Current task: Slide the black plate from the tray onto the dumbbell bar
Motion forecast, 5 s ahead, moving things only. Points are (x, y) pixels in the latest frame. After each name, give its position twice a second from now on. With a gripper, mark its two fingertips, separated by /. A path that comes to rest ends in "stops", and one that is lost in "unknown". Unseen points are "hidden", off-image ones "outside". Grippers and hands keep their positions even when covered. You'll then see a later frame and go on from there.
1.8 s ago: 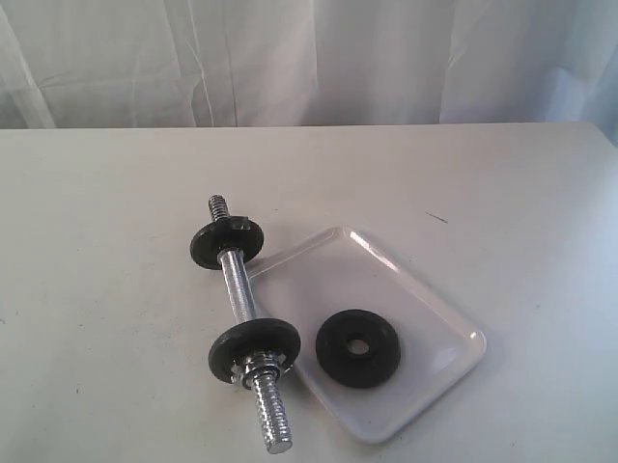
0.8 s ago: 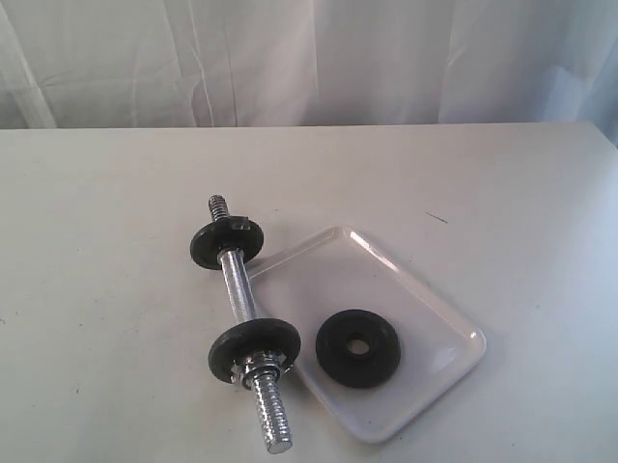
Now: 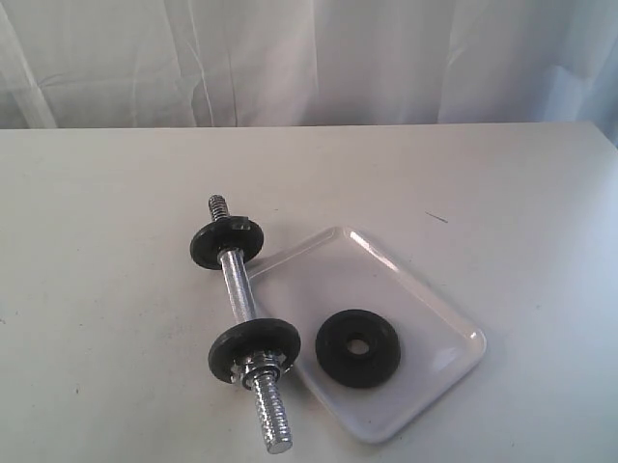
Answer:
robot's left gripper: outside (75, 245)/(78, 242) (154, 271)/(184, 227) (174, 285)/(202, 239) (199, 305)/(231, 265) (207, 288)/(245, 255) (210, 306)/(247, 272) (219, 294)/(254, 260) (223, 307)/(258, 274) (226, 290)/(260, 257) (246, 303)/(283, 272)

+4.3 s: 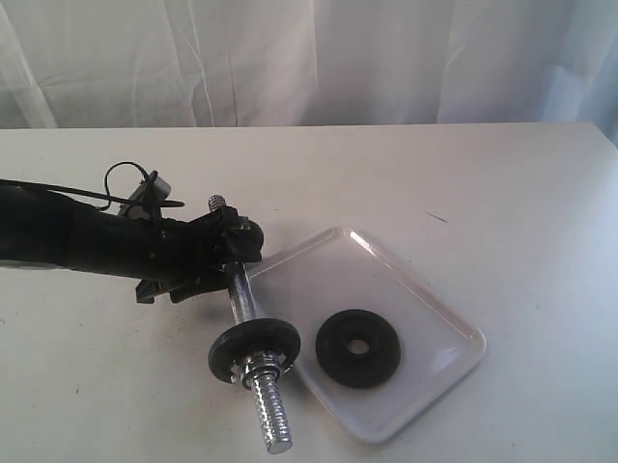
chrome dumbbell bar with black plates: (244, 309) (244, 309) (244, 309) (244, 309) (245, 309) (245, 309) (240, 312) (226, 312) (207, 314) (193, 336) (181, 348)
robot's left gripper: (227, 290)/(261, 257) (236, 296)/(272, 264) (248, 304)/(284, 273) (248, 303)/(283, 272) (254, 296)/(289, 265) (256, 294)/(289, 264) (260, 292)/(279, 275) (260, 288)/(279, 275) (249, 279)/(269, 271) (254, 264)/(274, 265) (234, 310)/(251, 322)

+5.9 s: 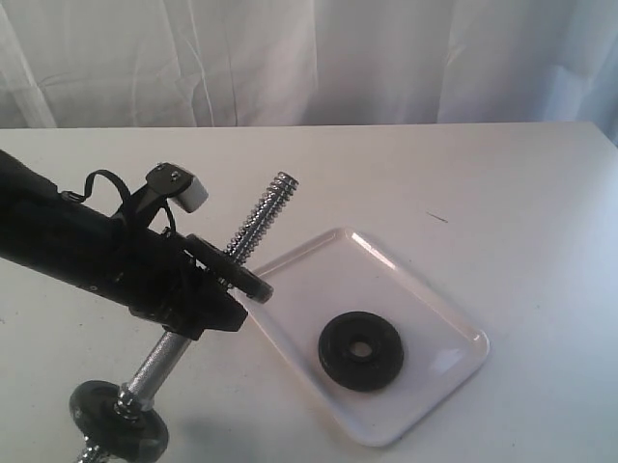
chrome dumbbell bar with black plates: (173, 345) (170, 345) (168, 344) (165, 343) (160, 345) stops
robot's left gripper: (228, 309)/(245, 322) (224, 307)/(241, 320) (222, 304)/(239, 317) (218, 306)/(235, 320) (213, 310)/(230, 323) (212, 309)/(229, 321) (211, 308)/(229, 321) stops
robot's right gripper: outside outside (407, 259)/(447, 251) (338, 297)/(399, 278) (324, 281)/(388, 259) (314, 281)/(381, 259) (308, 314)/(370, 265) (316, 360)/(376, 311) (326, 360)/(382, 302) (325, 370)/(385, 313) (321, 381)/(383, 326)

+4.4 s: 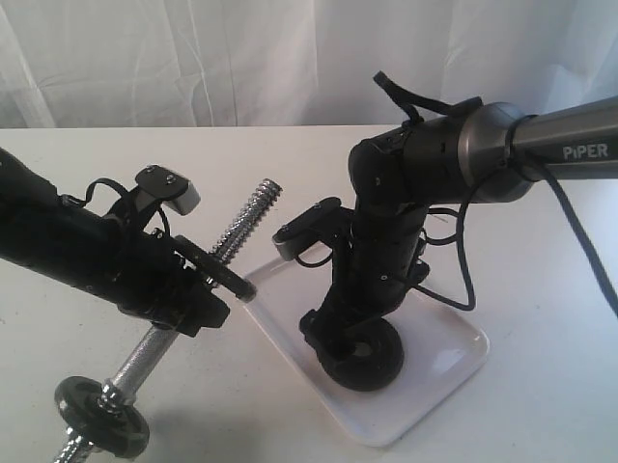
chrome dumbbell bar with black plates: (157, 343) (157, 343) (157, 343) (152, 346) (146, 349) (141, 351) (133, 354) (131, 355) (133, 356) (135, 356) (136, 349)
black weight plate: (361, 351) (361, 351) (361, 351) (368, 346) (374, 340) (380, 335) (347, 262) (327, 231) (318, 228) (308, 225) (306, 218)
robot's left gripper: (210, 304)/(228, 316) (210, 304)/(228, 316) (209, 304)/(228, 316) (209, 302)/(227, 315) (206, 306)/(224, 320) (198, 315)/(214, 332) (192, 320)/(206, 339) (186, 320)/(201, 340) (192, 323)/(205, 344) (198, 325)/(210, 347) (204, 323)/(213, 346)
robot's right gripper: (326, 366)/(384, 308) (319, 376)/(381, 321) (326, 391)/(386, 335) (331, 389)/(386, 337) (328, 386)/(386, 337) (342, 358)/(404, 326) (307, 270)/(362, 275) (285, 200)/(334, 231) (281, 192)/(329, 226) (272, 212)/(323, 239) (271, 211)/(321, 240)

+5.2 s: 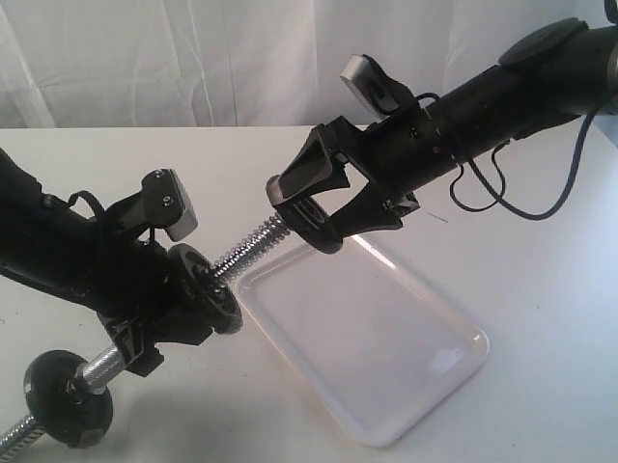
chrome dumbbell bar with black plates: (135, 344) (136, 338) (136, 335) (135, 332) (135, 331) (138, 332) (138, 331) (138, 328) (137, 322) stops
black weight plate: (305, 215) (300, 205) (297, 199) (294, 195) (287, 188) (280, 178) (292, 171) (304, 170) (288, 183) (285, 187) (285, 189)
robot's left gripper: (201, 313)/(210, 337) (200, 304)/(210, 329) (200, 301)/(210, 325) (199, 298)/(210, 322) (198, 297)/(209, 320) (200, 297)/(210, 322) (199, 297)/(210, 321) (197, 286)/(209, 310) stops
robot's right gripper: (268, 205)/(318, 236) (263, 191)/(312, 226) (261, 185)/(309, 221) (256, 181)/(304, 217) (253, 178)/(302, 214) (238, 156)/(285, 198) (274, 145)/(318, 187) (281, 144)/(323, 188) (252, 167)/(298, 208) (249, 168)/(296, 208) (250, 173)/(298, 211)

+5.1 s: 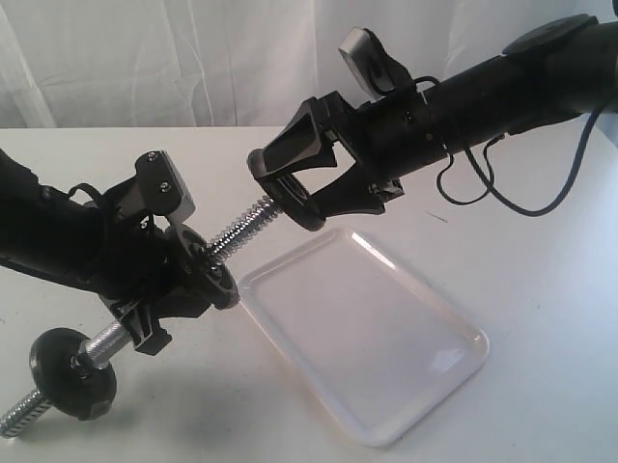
chrome dumbbell bar with black plates: (136, 321) (133, 323) (136, 322) (138, 321) (139, 320) (140, 320) (144, 309) (155, 284) (167, 258) (190, 235) (221, 215)
black weight plate: (286, 190) (281, 200) (274, 208) (266, 214) (249, 232) (231, 249) (221, 248) (224, 219) (226, 191) (247, 176) (280, 170)
robot's left gripper: (196, 283)/(208, 306) (193, 285)/(205, 309) (195, 286)/(207, 309) (199, 282)/(211, 306) (200, 283)/(211, 307) (200, 281)/(212, 305) (204, 273)/(215, 297) (196, 227)/(216, 242) (191, 222)/(213, 234) (238, 188)/(255, 202) (266, 187)/(281, 200)
robot's right gripper: (250, 174)/(298, 211) (247, 179)/(292, 217) (243, 188)/(287, 226) (243, 190)/(286, 224) (241, 185)/(284, 221) (241, 167)/(282, 202) (298, 99)/(318, 126) (327, 104)/(327, 105) (330, 99)/(330, 99) (351, 71)/(351, 71) (362, 35)/(362, 36)

